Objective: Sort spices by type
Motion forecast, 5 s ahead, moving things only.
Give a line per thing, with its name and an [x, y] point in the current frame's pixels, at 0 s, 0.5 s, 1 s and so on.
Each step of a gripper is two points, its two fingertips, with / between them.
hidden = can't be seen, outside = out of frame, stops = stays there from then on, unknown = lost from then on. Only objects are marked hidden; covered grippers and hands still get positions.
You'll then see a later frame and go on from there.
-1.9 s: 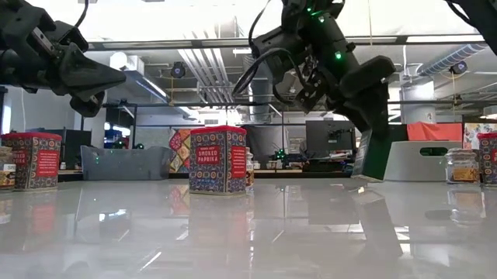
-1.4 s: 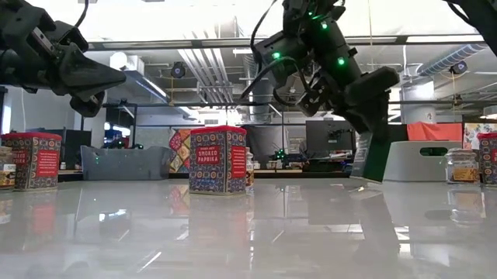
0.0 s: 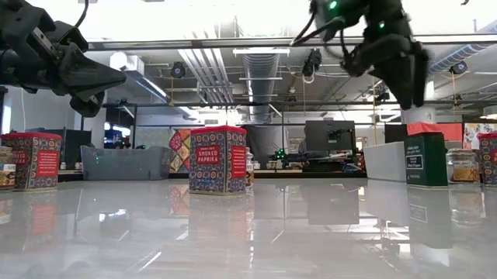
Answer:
green spice tin: [426, 160] [426, 160] [425, 160] [410, 147] [394, 134] [383, 127] [384, 140] hidden hidden hidden hidden
robot's right gripper: [410, 110]/[423, 106] [413, 137]/[444, 133] [413, 145]/[432, 142] [398, 133]/[413, 133] [361, 89]/[372, 88] [376, 116]/[386, 115] [380, 133]/[390, 132] [379, 150]/[388, 148] [375, 145]/[389, 142] [362, 101]/[382, 103] [481, 56]/outside

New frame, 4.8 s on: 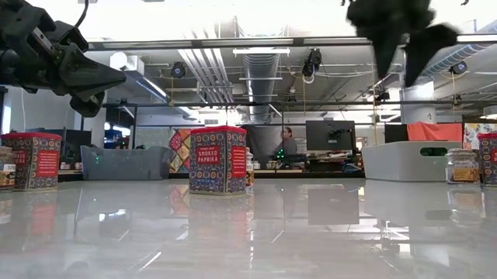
robot's right gripper: [385, 80]/[409, 87] outside outside outside outside outside outside outside outside outside outside

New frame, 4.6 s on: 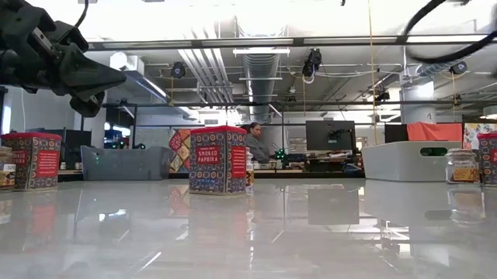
green spice tin: hidden hidden hidden hidden hidden hidden hidden hidden [388, 97] [390, 113] [393, 129]
robot's right gripper: outside outside outside outside [492, 110]/outside outside outside [449, 105]/[467, 105] [383, 88]/[392, 85] [392, 108]/[398, 105] [388, 122]/[396, 119]

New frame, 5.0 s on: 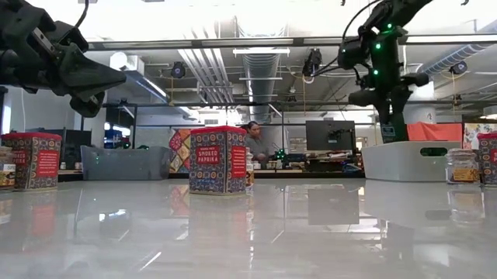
green spice tin: [393, 129] [397, 149] hidden hidden hidden hidden hidden hidden hidden hidden hidden
robot's right gripper: [388, 122]/[396, 119] [391, 140]/[399, 137] [393, 141]/[401, 138] [392, 145]/[401, 142] [392, 148]/[402, 145] [389, 149]/[401, 146] [386, 144]/[400, 141] [388, 135]/[398, 134] [414, 145]/[414, 145] [396, 147]/[397, 147] [392, 134]/[392, 134]

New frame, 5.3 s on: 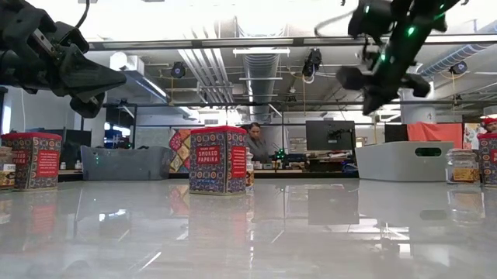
robot's left gripper: [123, 80]/[123, 80] [123, 80]/[123, 80] [125, 53]/[125, 53] [115, 18]/[115, 17] [94, 22]/[93, 22] [47, 23]/[46, 22] outside outside outside outside outside
robot's right gripper: [363, 114]/[364, 114] [305, 89]/[305, 89] [299, 83]/[299, 83] [302, 73]/[302, 73] [302, 65]/[302, 65] [288, 37]/[288, 38] [273, 46]/[274, 46] [272, 72]/[272, 72] [273, 71]/[273, 71] stops

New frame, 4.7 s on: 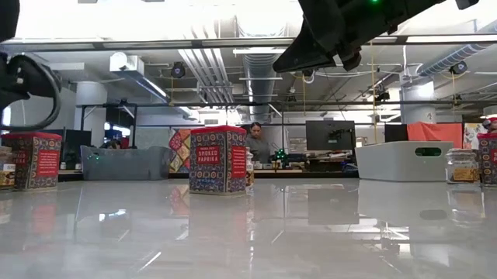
green spice tin: hidden hidden hidden hidden [28, 130] [109, 141] [146, 150] [154, 159] [158, 162] stops
robot's left gripper: outside outside outside outside [29, 114]/[9, 108] [118, 129]/[110, 126] [138, 140]/[131, 138] [153, 142]/[144, 139] [159, 141]/[150, 138] [131, 109]/[120, 103] [124, 143]/[120, 143]

